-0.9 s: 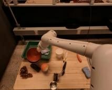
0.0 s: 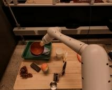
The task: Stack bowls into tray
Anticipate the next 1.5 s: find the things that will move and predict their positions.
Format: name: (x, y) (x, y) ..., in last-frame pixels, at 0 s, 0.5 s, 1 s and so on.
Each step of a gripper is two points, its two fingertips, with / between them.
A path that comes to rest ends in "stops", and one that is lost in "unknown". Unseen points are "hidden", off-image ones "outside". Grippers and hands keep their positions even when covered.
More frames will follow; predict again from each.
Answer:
red-brown bowl: (37, 49) (39, 49) (41, 50) (43, 50)
robot's right gripper: (42, 45)/(41, 45) (45, 45)/(42, 47) (48, 44)/(41, 49) (48, 44)/(42, 49)

